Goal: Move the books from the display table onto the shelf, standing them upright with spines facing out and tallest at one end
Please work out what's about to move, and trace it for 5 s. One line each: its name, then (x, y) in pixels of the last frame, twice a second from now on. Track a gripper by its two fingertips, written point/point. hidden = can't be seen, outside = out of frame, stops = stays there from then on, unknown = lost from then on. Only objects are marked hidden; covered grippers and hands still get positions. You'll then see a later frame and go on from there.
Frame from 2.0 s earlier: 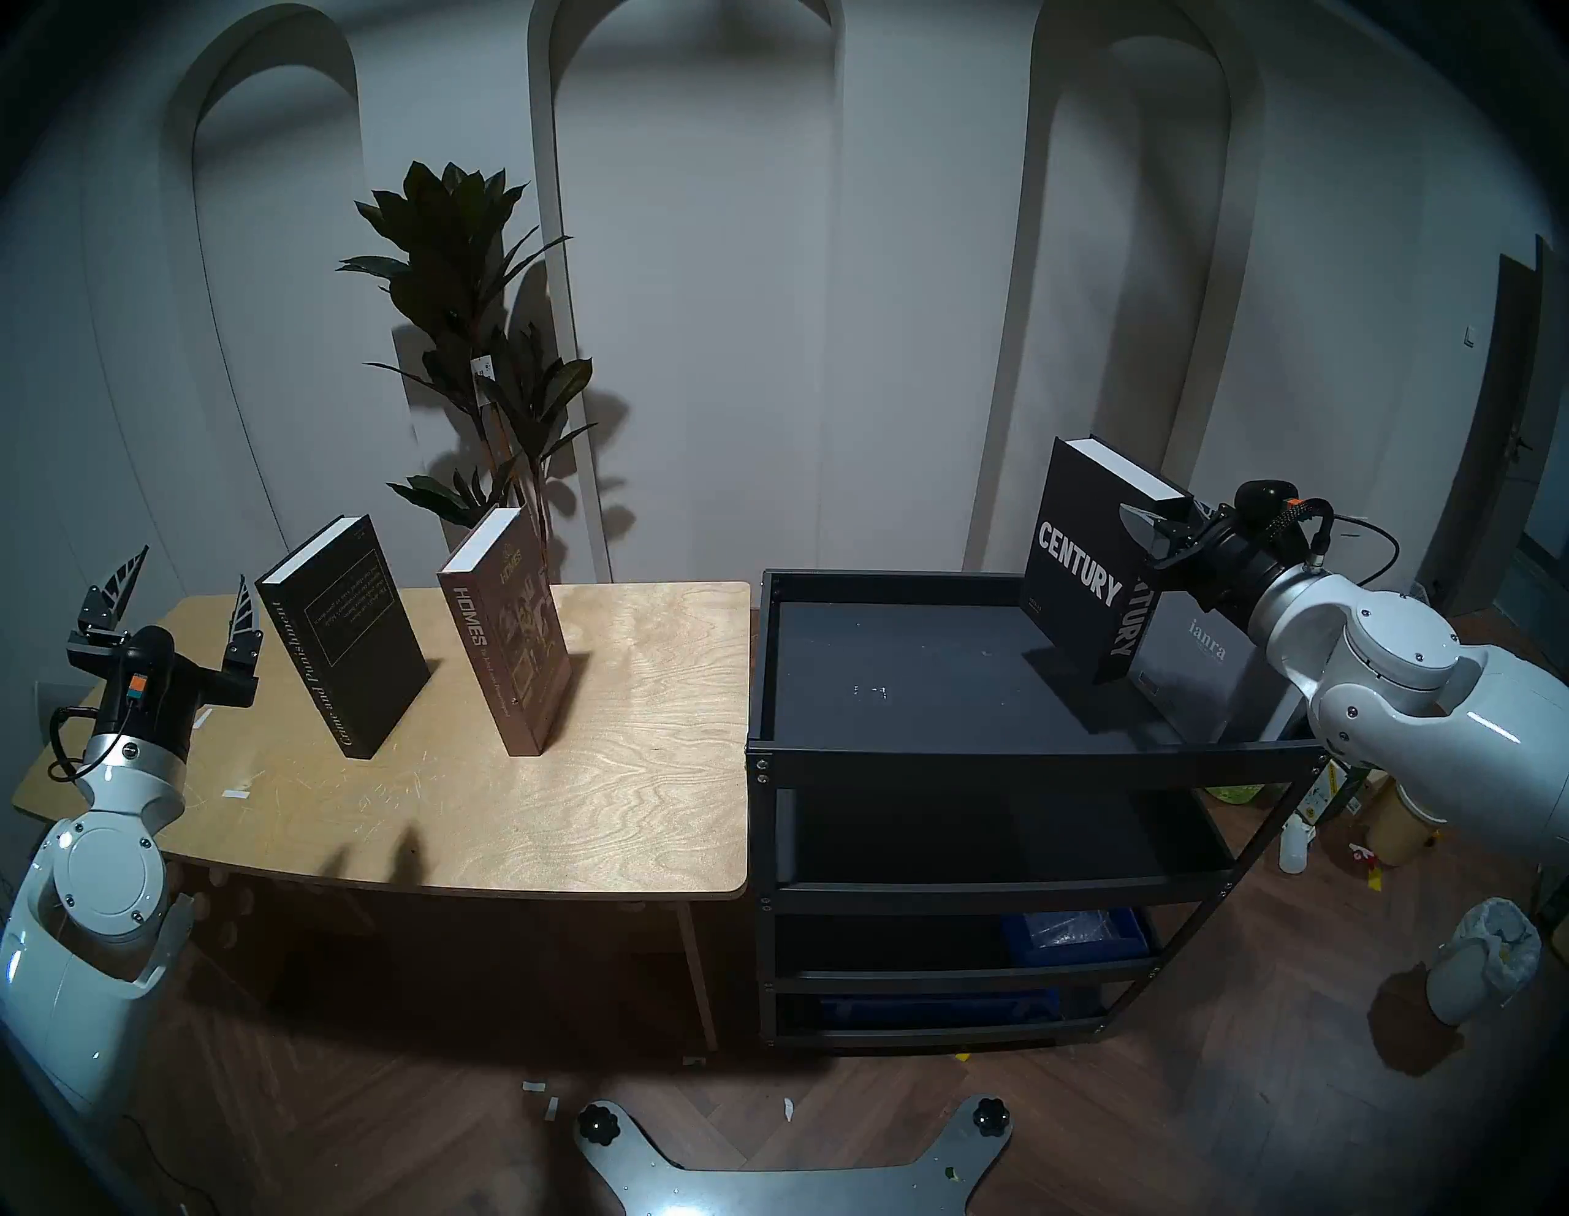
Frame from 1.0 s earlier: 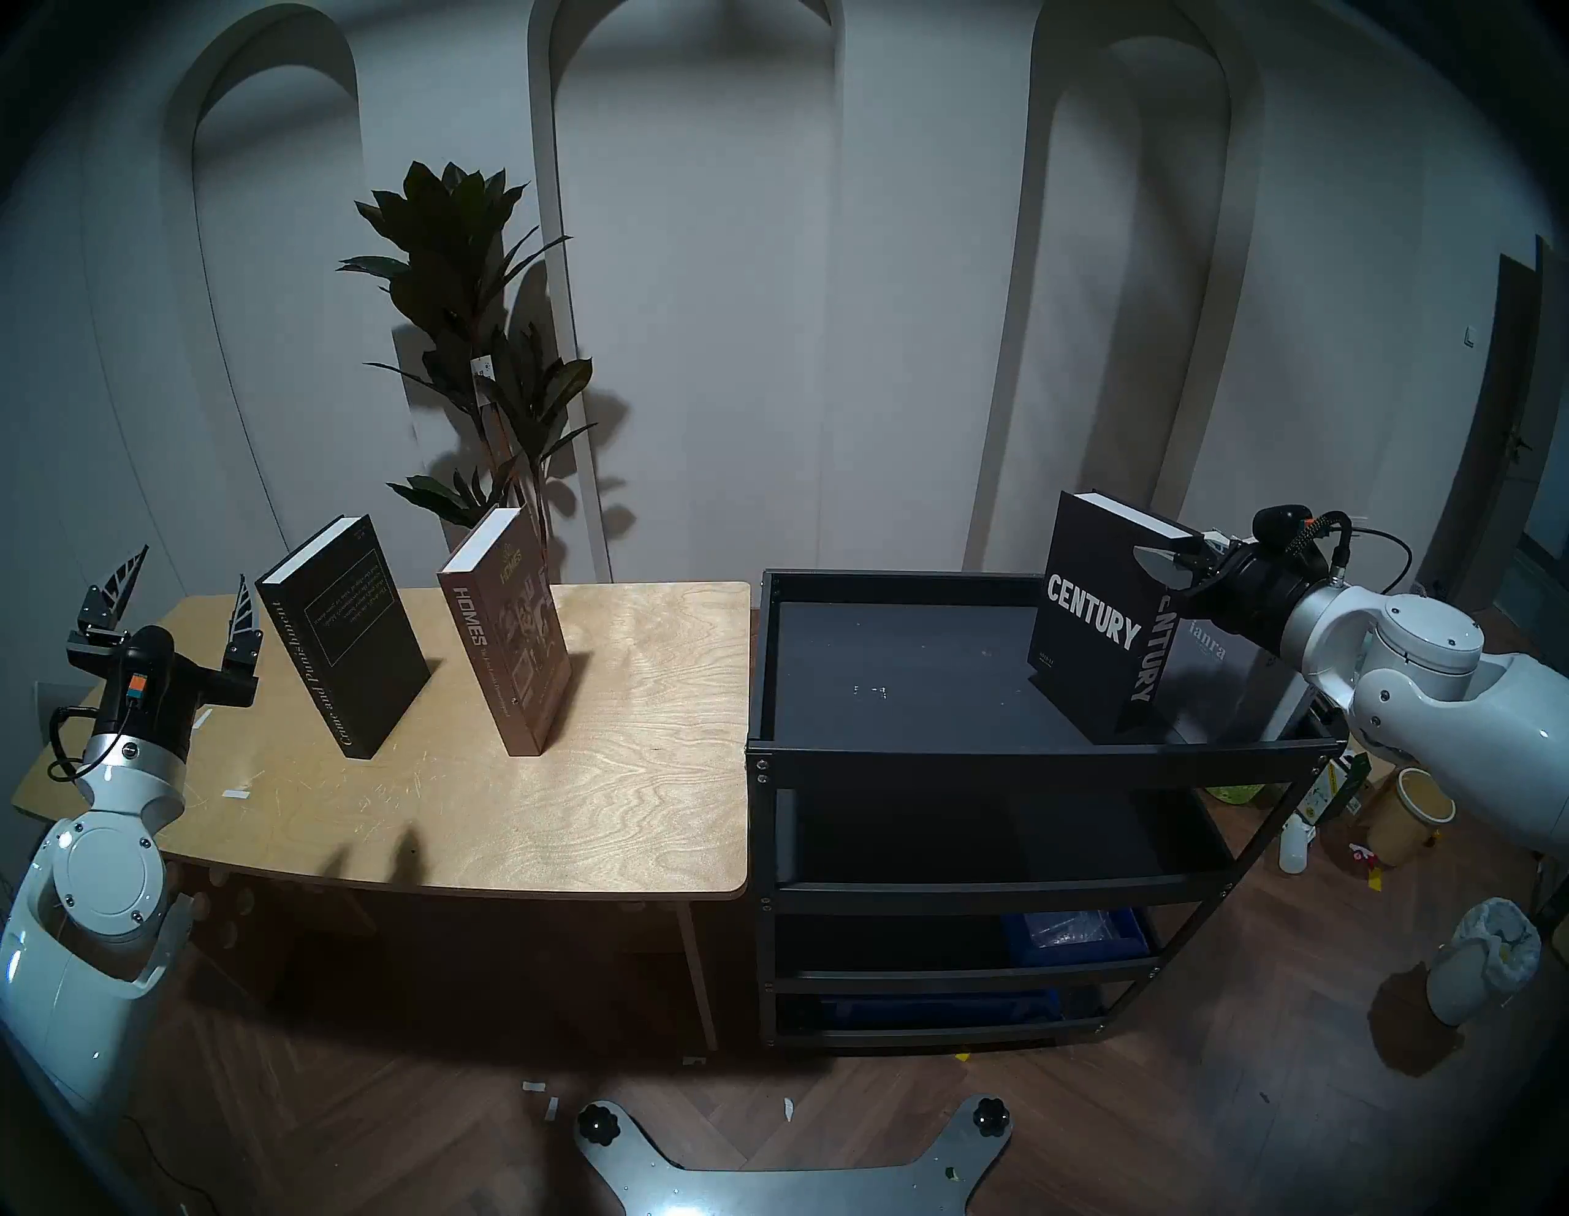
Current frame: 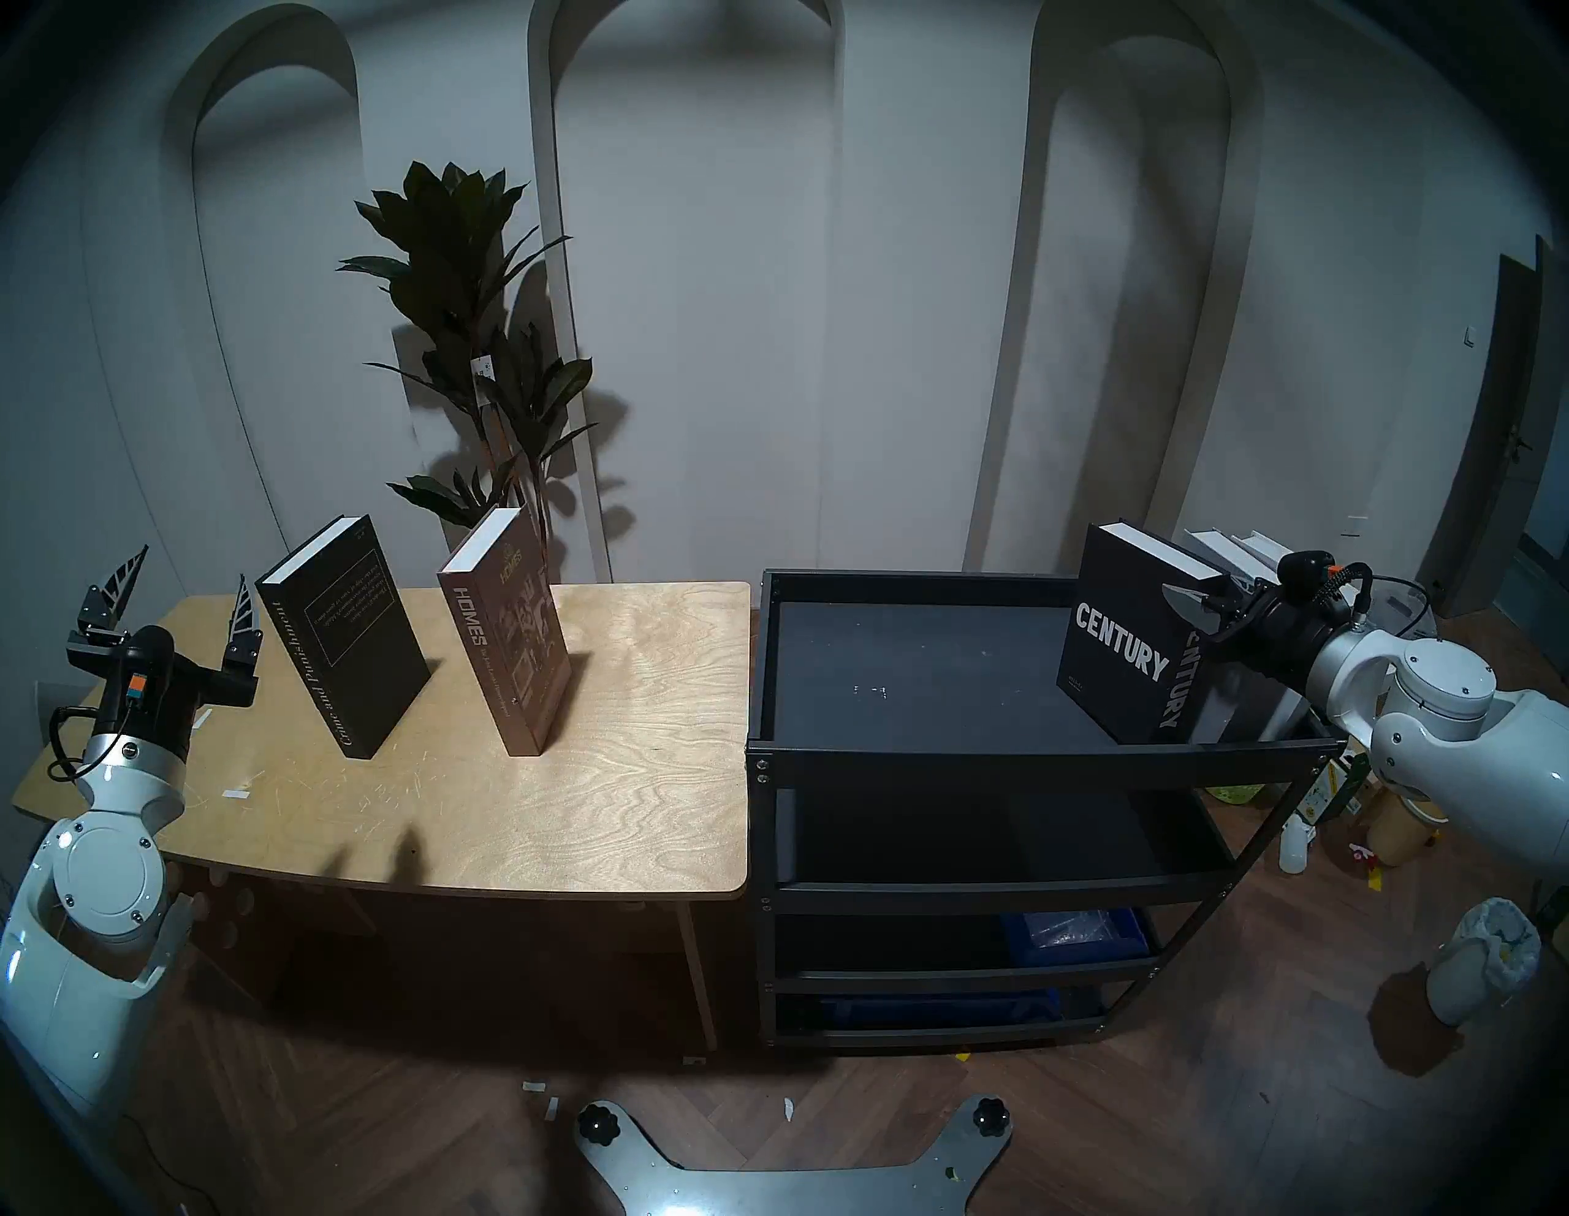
robot's left gripper: (138, 556)/(228, 583) (138, 556)/(228, 583) (138, 556)/(228, 583) (138, 556)/(228, 583) (138, 557)/(229, 583) (131, 571)/(217, 595) (114, 596)/(188, 619) (162, 579)/(238, 601) (217, 615)/(279, 632) (237, 625)/(291, 639) (220, 614)/(274, 623)
robot's right gripper: (1179, 577)/(1157, 585) (1177, 592)/(1152, 601) (1190, 591)/(1156, 602) (1211, 576)/(1156, 594) (1263, 429)/(1205, 436) (1221, 357)/(1173, 351) (1107, 467)/(1067, 457) (1082, 541)/(1036, 528) (1106, 586)/(1050, 577) (1125, 601)/(1063, 593) (1134, 601)/(1069, 594)

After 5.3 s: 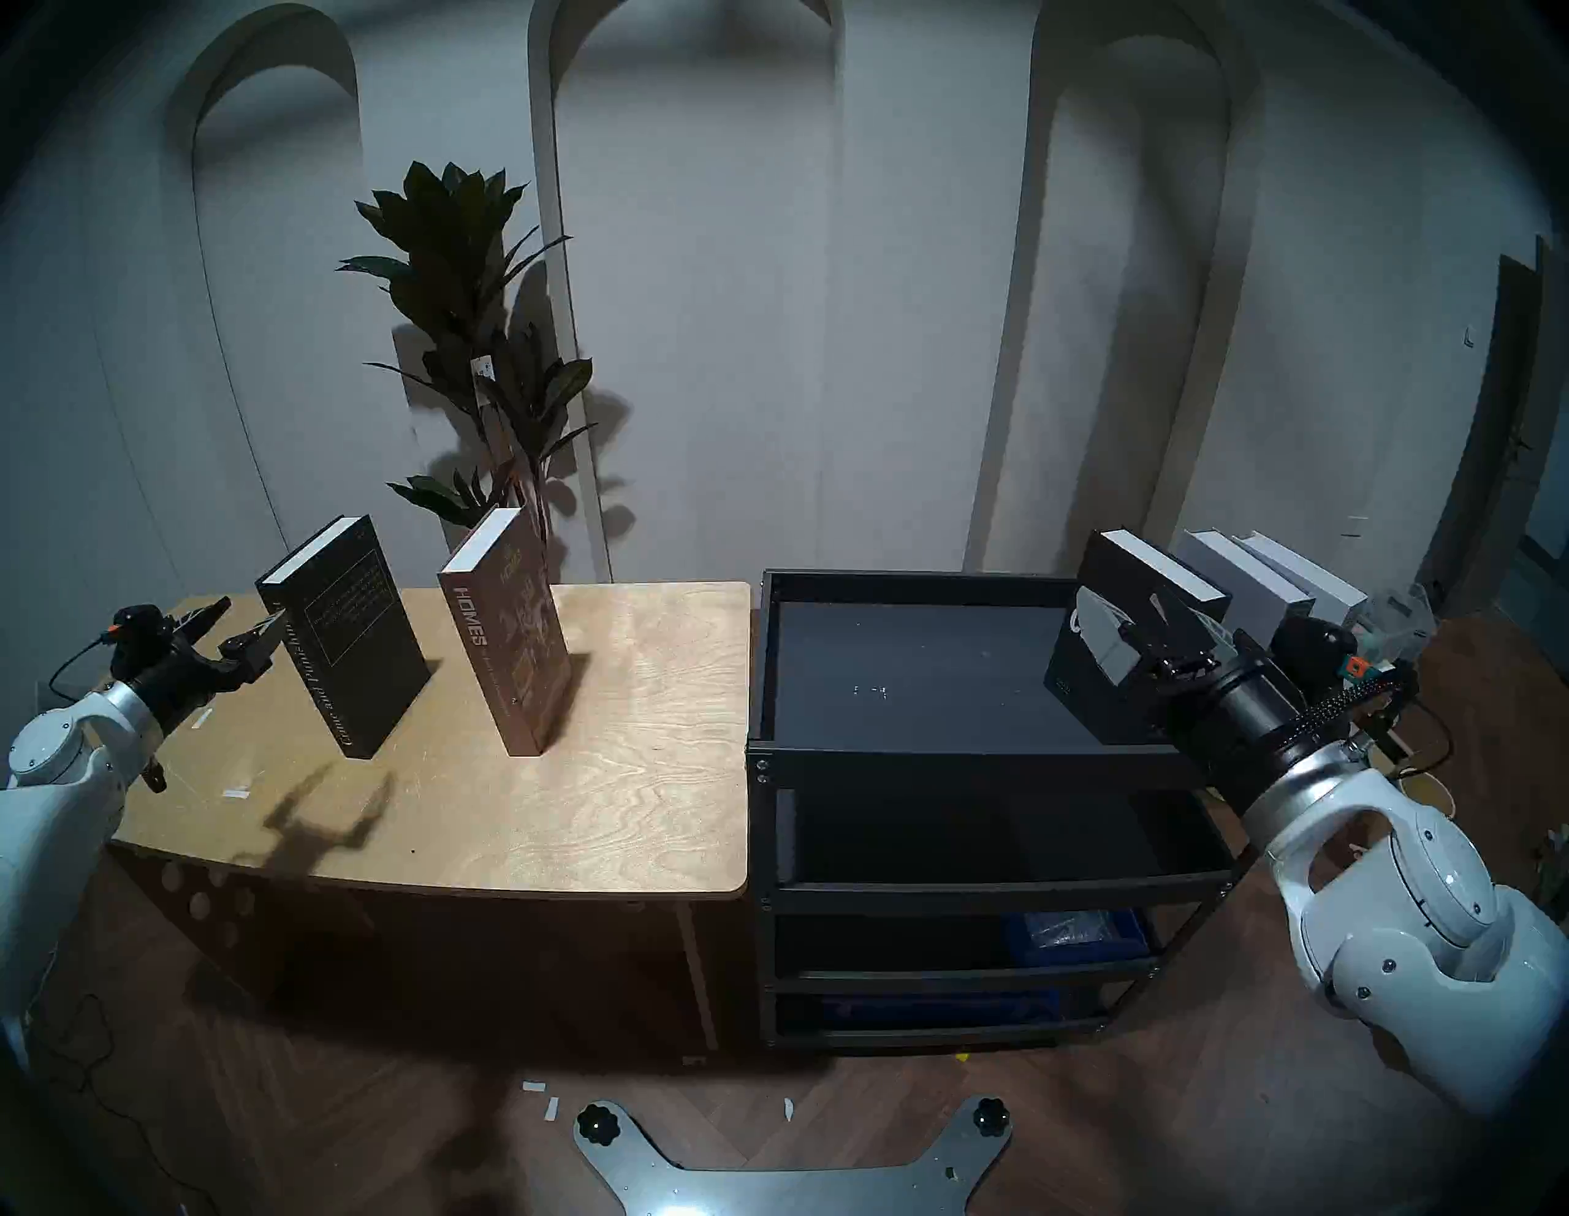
Crime and Punishment book: (343, 635) (343, 635) (343, 635) (343, 635) (343, 635) (347, 629) (323, 574) (303, 513) (301, 458) (301, 402) (312, 343)
robot's left gripper: (215, 607)/(270, 615) (218, 599)/(274, 606) (230, 598)/(286, 603) (237, 593)/(294, 596) (256, 586)/(312, 587) (283, 579)/(307, 579) (260, 533)/(282, 532) (231, 445)/(255, 444) (241, 382)/(267, 380) (226, 307)/(252, 302) (236, 236)/(262, 227)
robot's right gripper: (1137, 596)/(1070, 590) (1142, 583)/(1074, 577) (1141, 572)/(1071, 566) (1129, 571)/(1059, 567) (1124, 576)/(1053, 571) (1129, 573)/(1057, 567) (1116, 579)/(1043, 573) (1112, 574)/(1039, 568) (1131, 557)/(1058, 549) (1130, 554)/(1056, 549) (1121, 552)/(1045, 552)

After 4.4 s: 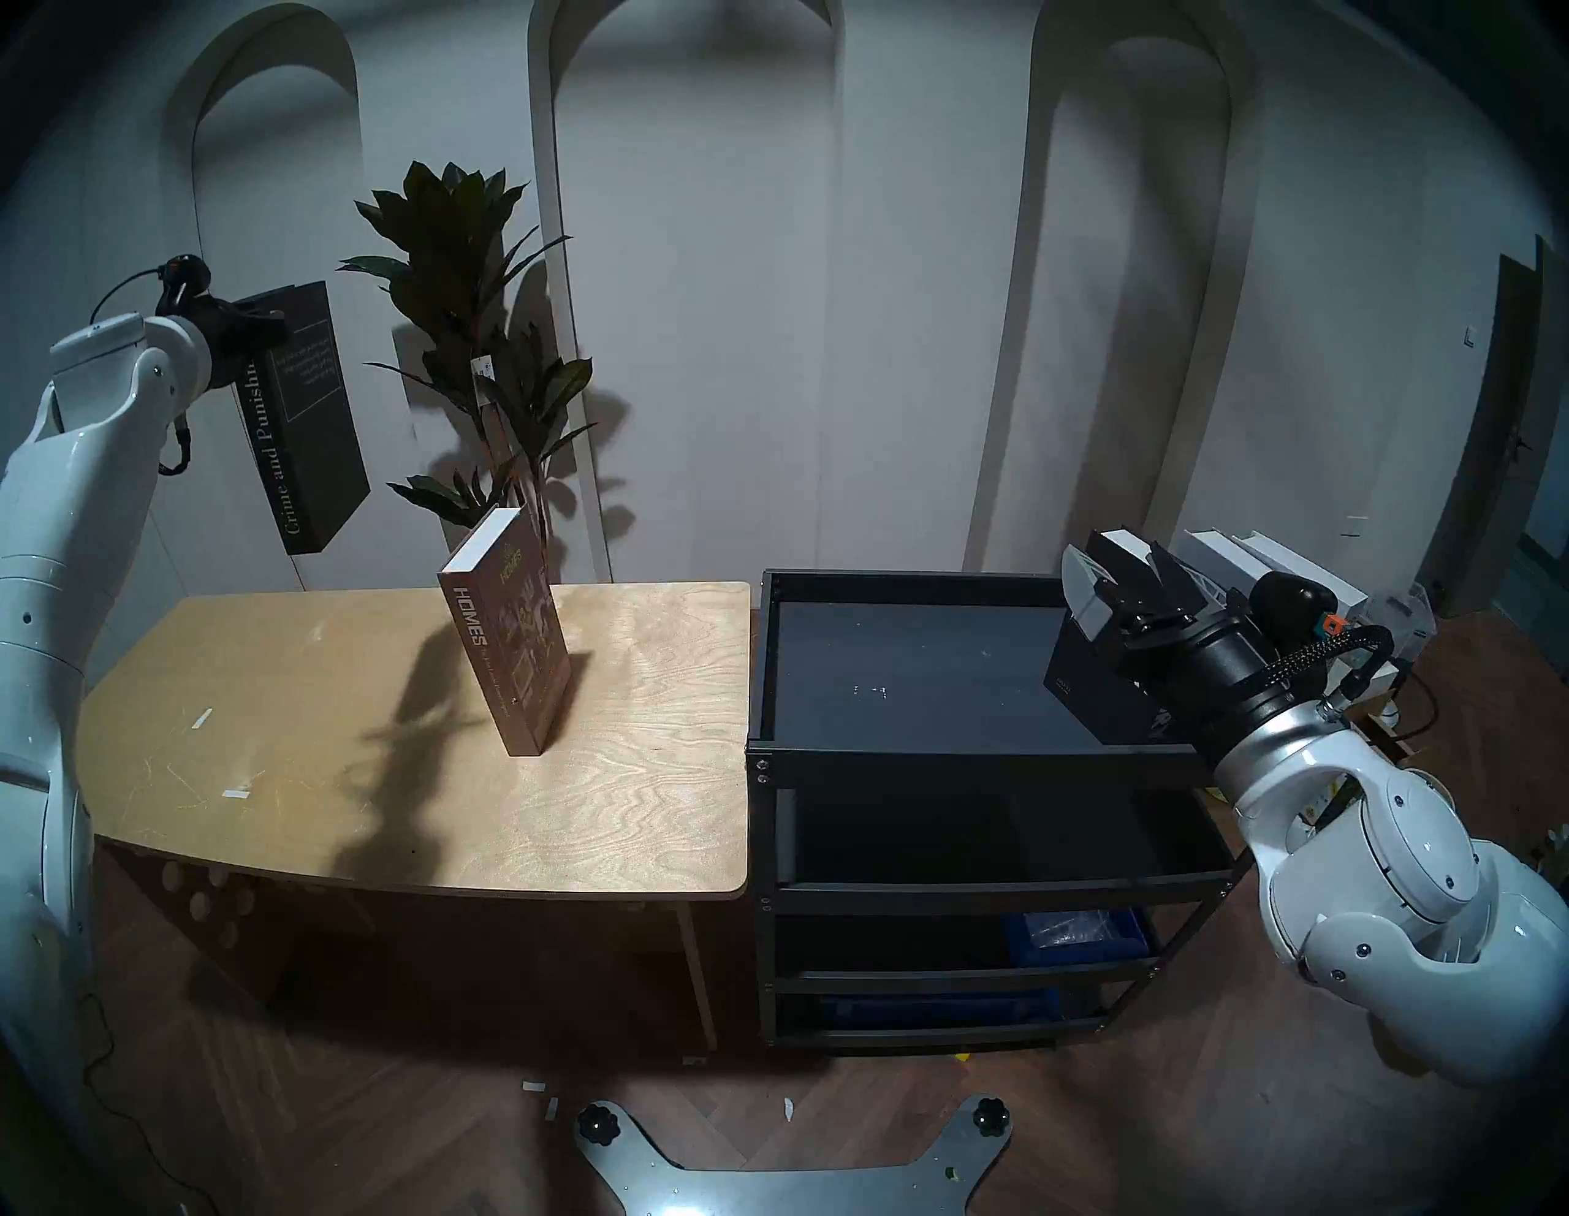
Crime and Punishment book: (299, 414) (310, 355) (365, 296) (454, 299) (545, 343) (614, 361) (664, 370) (696, 403) (703, 446) (701, 456) (705, 440)
robot's left gripper: (232, 321)/(258, 316) (228, 250)/(254, 242) (290, 172)/(319, 162) (382, 160)/(415, 150) (491, 214)/(527, 206) (516, 230)/(553, 220) (600, 230)/(637, 220) (650, 252)/(687, 244) (652, 327)/(688, 324) (661, 334)/(697, 333) (662, 308)/(699, 307)
robot's right gripper: (1132, 556)/(1057, 549) (1123, 551)/(1048, 550) (1108, 559)/(1032, 564) (1089, 588)/(1014, 599) (1093, 606)/(1014, 618) (1142, 605)/(1058, 604) (1102, 644)/(1018, 641) (1056, 630)/(971, 630) (1001, 612)/(914, 613) (939, 616)/(850, 621) (871, 623)/(781, 628)

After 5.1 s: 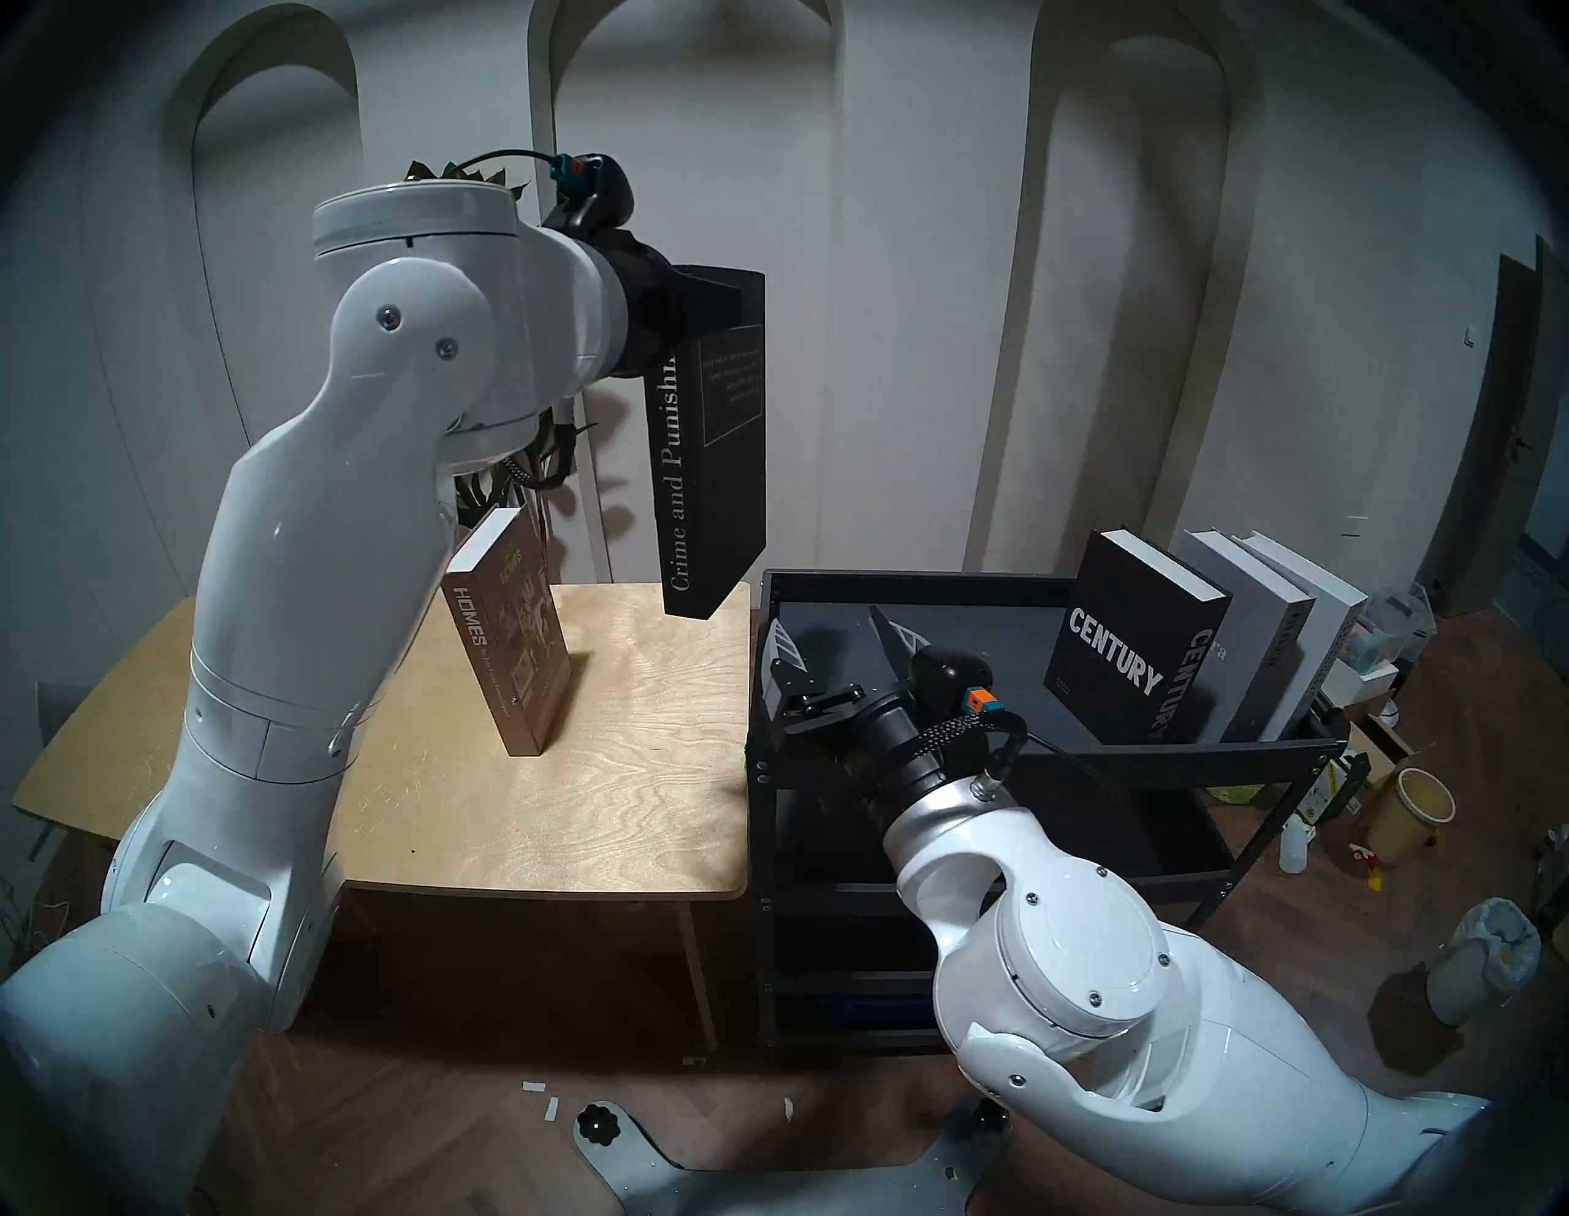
Crime and Punishment book: (706, 436) (721, 422) (736, 414) (715, 416) (692, 405) (685, 378) (726, 367) (792, 369) (881, 379) (969, 360) (994, 298)
robot's left gripper: (663, 304)/(700, 303) (677, 286)/(715, 285) (692, 270)/(732, 270) (675, 281)/(714, 281) (649, 285)/(688, 285) (630, 280)/(668, 279) (559, 182)/(668, 164) (465, 73)/(565, 19) (362, 92)/(449, 34) (277, 208)/(354, 154) (256, 292)/(333, 248)
robot's right gripper: (860, 622)/(770, 627) (794, 604)/(700, 609) (731, 562)/(633, 568) (704, 507)/(604, 514) (703, 472)/(608, 478) (680, 456)/(646, 458) (682, 426)/(649, 427) (752, 439)/(720, 435) (854, 470)/(824, 463) (966, 409)/(937, 400) (962, 365)/(931, 359)

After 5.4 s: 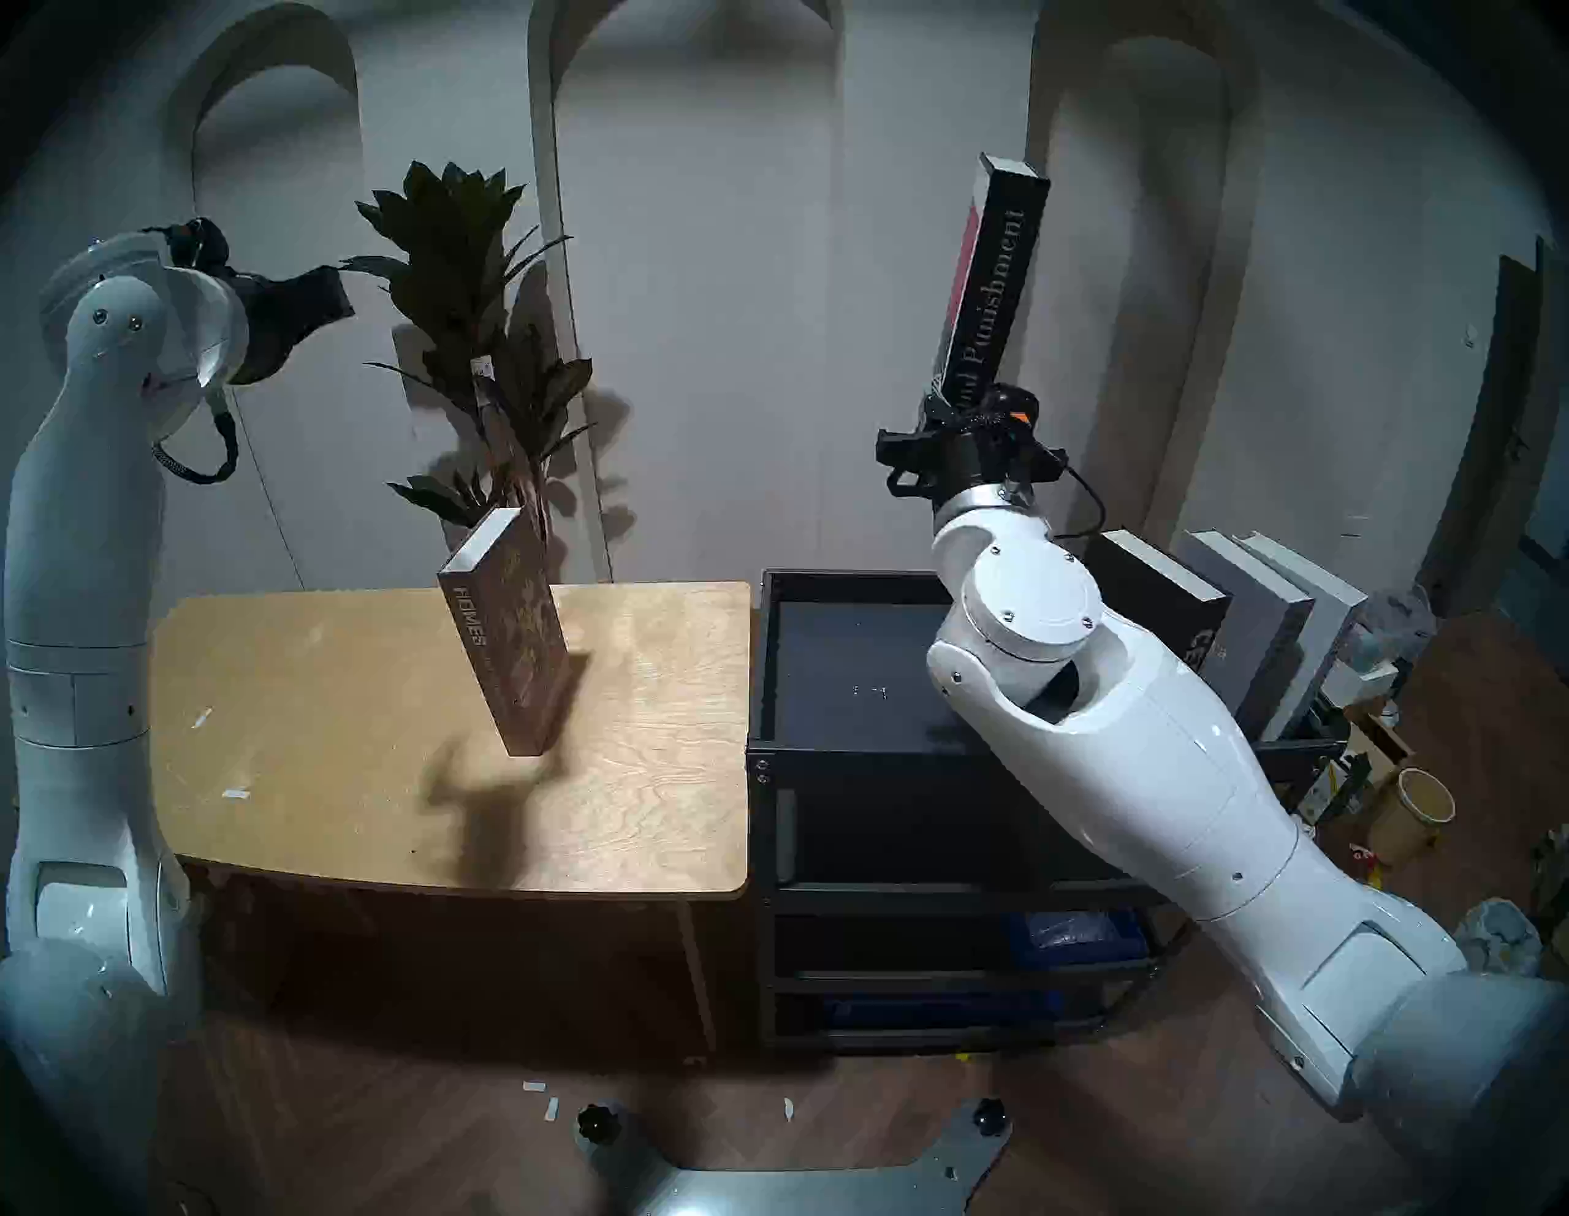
Crime and Punishment book: (988, 311) (998, 358) (1008, 419) (995, 478) (1006, 499) (1017, 521) (1027, 542) (1030, 557) (1034, 591) (1049, 612) (1059, 617)
robot's left gripper: (242, 340)/(321, 303) (218, 398)/(298, 368) (184, 439)/(264, 411) (173, 455)/(254, 428) (162, 450)/(243, 423) (162, 441)/(243, 417) (168, 443)/(250, 423) (176, 434)/(258, 415) stops
robot's right gripper: (959, 380)/(928, 377) (979, 420)/(948, 418) (998, 468)/(969, 469) (1005, 526)/(979, 531) (1045, 568)/(1022, 576) (1009, 600)/(986, 608) (1027, 595)/(1003, 601) (1021, 608)/(997, 614) (1039, 646)/(1015, 652) (1043, 663)/(1020, 669) (1054, 664)/(1027, 670)

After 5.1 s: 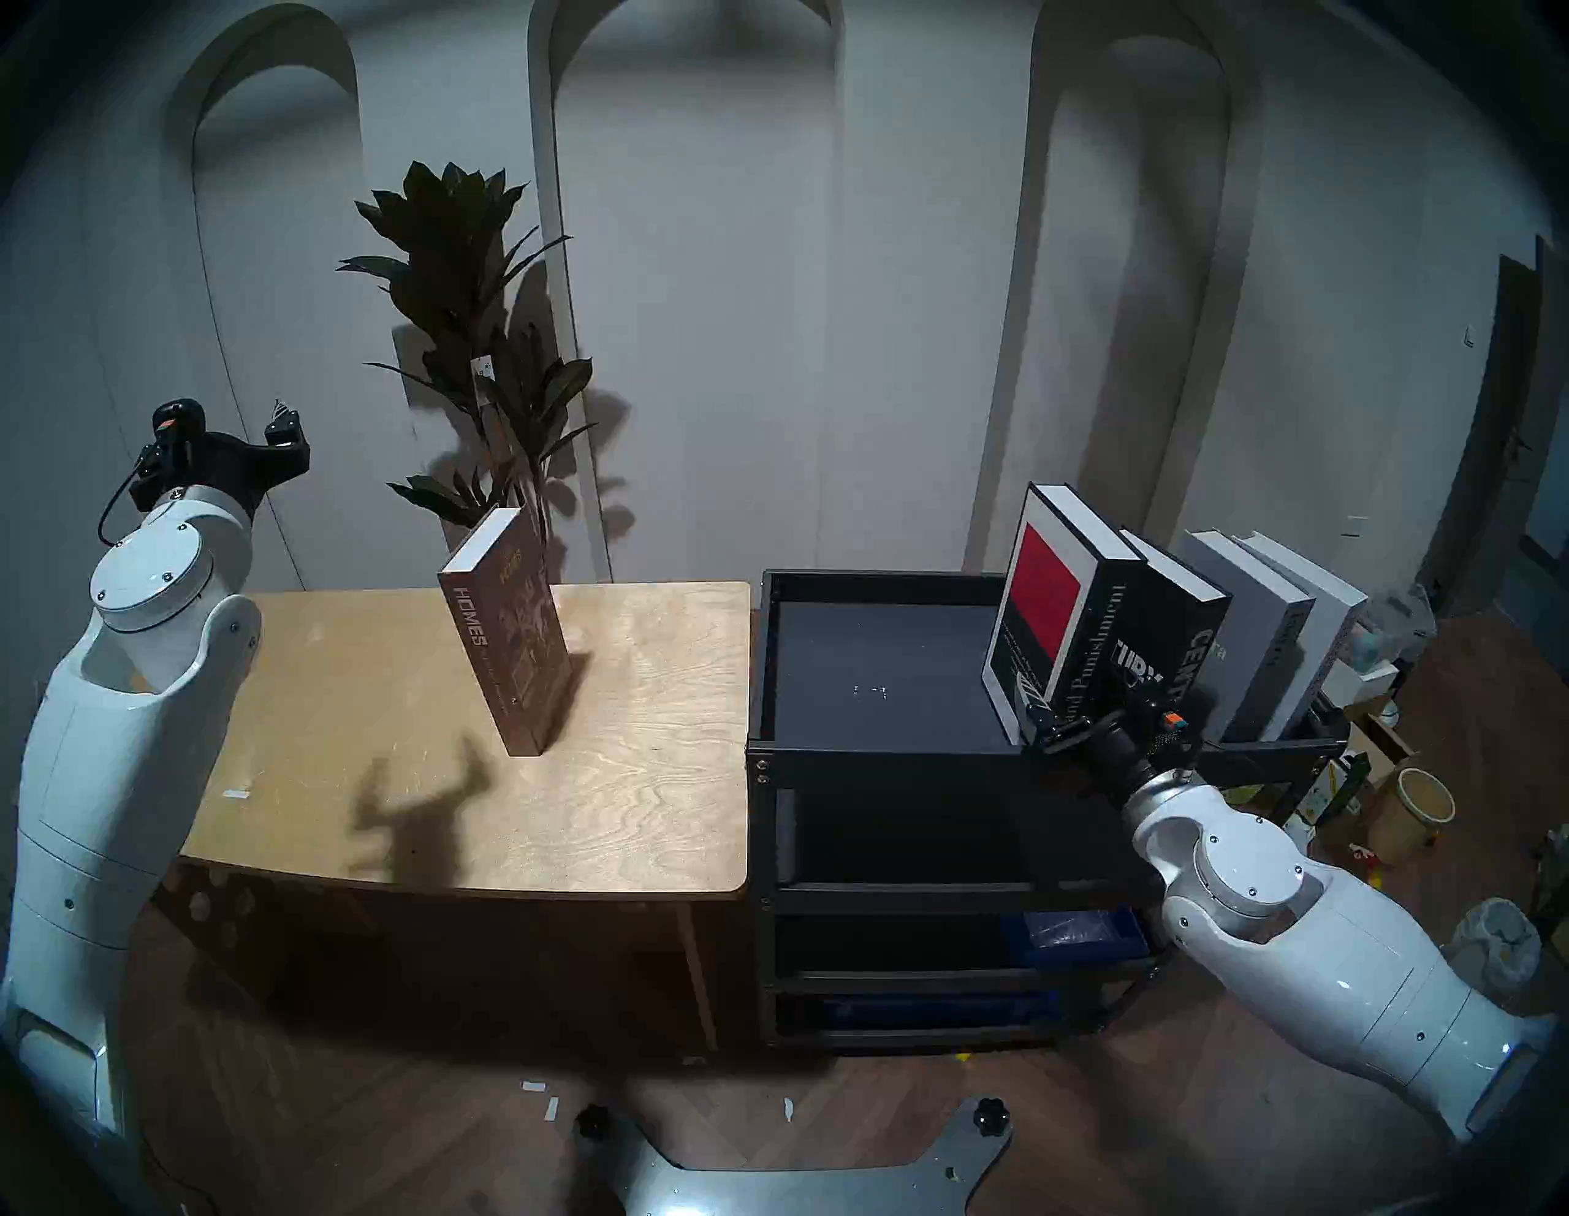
robot's left gripper: (180, 424)/(262, 405) (182, 417)/(264, 399) (179, 413)/(261, 393) (186, 402)/(269, 382) (168, 429)/(250, 410) (130, 466)/(204, 446) (199, 434)/(277, 404) (235, 438)/(318, 411) (320, 513)/(405, 497) (398, 558)/(484, 550) (444, 544)/(536, 546)
robot's right gripper: (1057, 662)/(1029, 668) (1075, 646)/(1010, 661) (1099, 554)/(1029, 563) (1186, 442)/(1109, 436) (1138, 375)/(1062, 357) (1027, 439)/(943, 424) (972, 608)/(885, 613) (1022, 690)/(933, 702) (1124, 681)/(1035, 679) (1199, 792)/(1112, 787) (1253, 840)/(1170, 836)

